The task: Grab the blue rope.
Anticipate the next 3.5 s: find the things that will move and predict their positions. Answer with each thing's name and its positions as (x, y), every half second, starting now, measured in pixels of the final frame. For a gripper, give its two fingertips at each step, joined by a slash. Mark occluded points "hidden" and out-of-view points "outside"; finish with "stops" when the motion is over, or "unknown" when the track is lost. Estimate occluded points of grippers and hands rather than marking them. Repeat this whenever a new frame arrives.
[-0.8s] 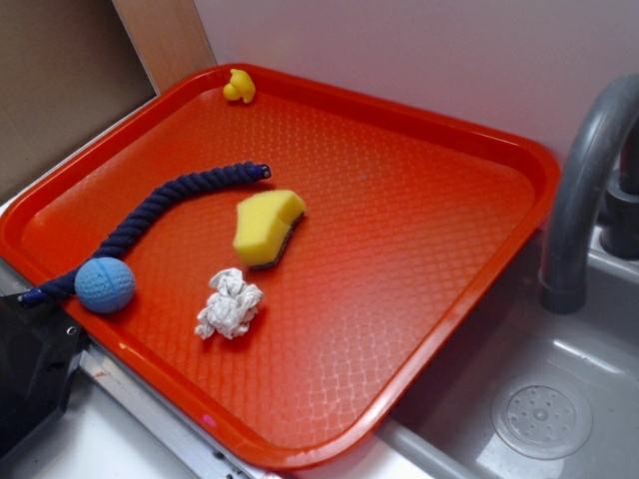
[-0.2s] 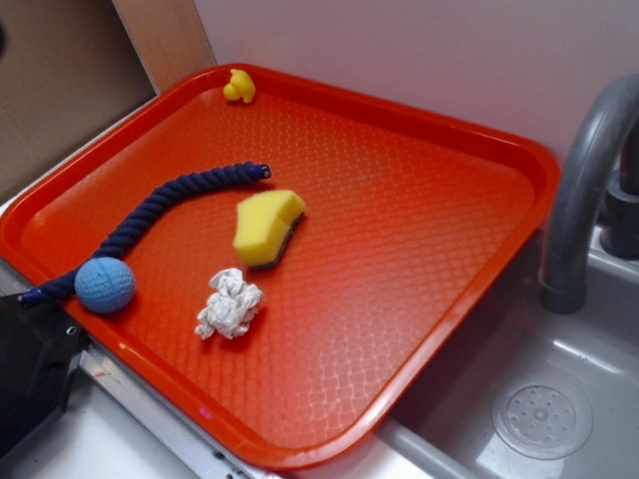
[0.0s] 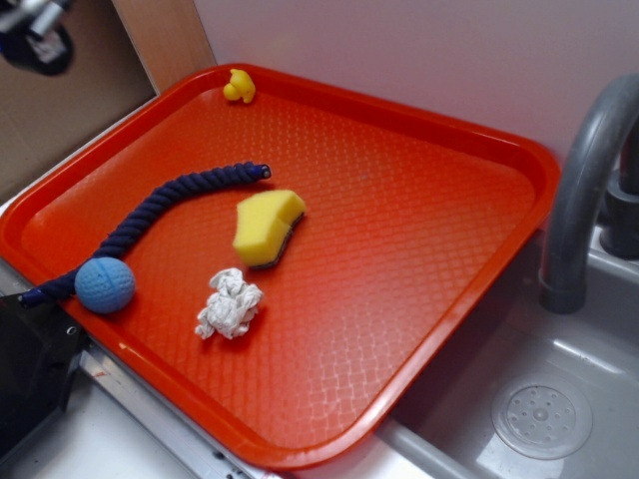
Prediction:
dark blue rope: (147, 213) (147, 213) (147, 213) (147, 214) (148, 216) (149, 218) (137, 217) (143, 146)
robot's right gripper: outside/(55, 50) (73, 106)/(129, 126) (122, 178)/(169, 203) (126, 213)/(168, 238) (132, 220)/(169, 243) (134, 222)/(161, 237) (129, 215)/(150, 228) (131, 116)/(157, 130)

